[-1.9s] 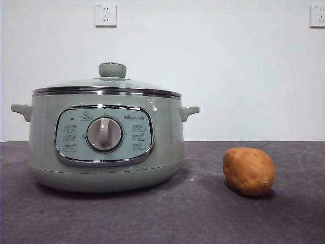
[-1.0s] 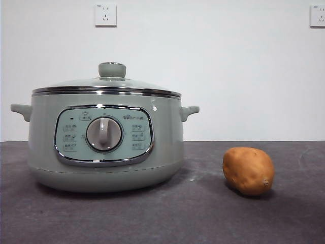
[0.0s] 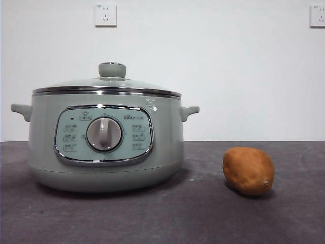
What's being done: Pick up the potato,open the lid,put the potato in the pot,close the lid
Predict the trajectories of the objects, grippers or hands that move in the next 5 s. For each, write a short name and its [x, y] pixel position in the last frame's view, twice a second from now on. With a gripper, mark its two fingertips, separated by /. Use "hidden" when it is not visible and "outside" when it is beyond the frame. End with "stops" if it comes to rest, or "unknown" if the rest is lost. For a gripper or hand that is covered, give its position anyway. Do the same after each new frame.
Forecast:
orange-brown potato: [249, 171] [249, 171] [249, 171] [249, 171] [249, 171] [264, 135] [276, 109] [278, 108] [278, 108] [230, 42] [136, 52]
left gripper: outside outside [6, 19]/[10, 15] [6, 19]/[10, 15] [6, 19]/[10, 15] [9, 24]/[32, 2] [82, 39]/[110, 20] [98, 75]/[128, 68] [99, 70]/[124, 67] outside outside
right gripper: outside [312, 38]/[318, 43] [274, 39]/[315, 66] [232, 110]/[287, 125] [226, 163]/[272, 161] [242, 135]/[287, 131] [252, 109]/[301, 106] [254, 109]/[303, 106] [253, 109]/[302, 106] [210, 41]/[251, 44] [119, 50]/[152, 58]

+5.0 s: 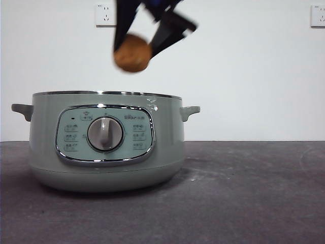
glass pot lid with knob: hidden hidden hidden [53, 14] [106, 65] [117, 81] [107, 83] stops
left gripper: outside outside outside outside [105, 44]/[128, 46] [111, 69]/[135, 67] [100, 73]/[125, 71] [97, 76]/[124, 74] outside outside outside
right gripper: [115, 51]/[148, 58] [102, 125]/[134, 129] [100, 116]/[139, 121] outside outside outside outside outside outside outside outside

